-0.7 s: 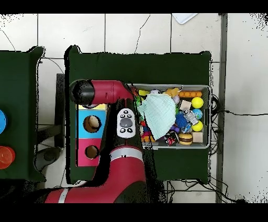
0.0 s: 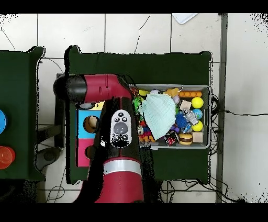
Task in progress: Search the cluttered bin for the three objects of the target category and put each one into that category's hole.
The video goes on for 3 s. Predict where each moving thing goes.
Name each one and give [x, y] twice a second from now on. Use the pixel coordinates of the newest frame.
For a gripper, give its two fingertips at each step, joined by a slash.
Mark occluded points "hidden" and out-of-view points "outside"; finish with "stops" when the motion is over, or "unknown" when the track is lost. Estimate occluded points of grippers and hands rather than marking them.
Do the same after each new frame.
polka-dot cloth: [93, 98] [91, 100] [89, 102] stops
robot gripper: [87, 101]/[98, 101] [84, 94]/[96, 94] [85, 91]/[97, 91] stops

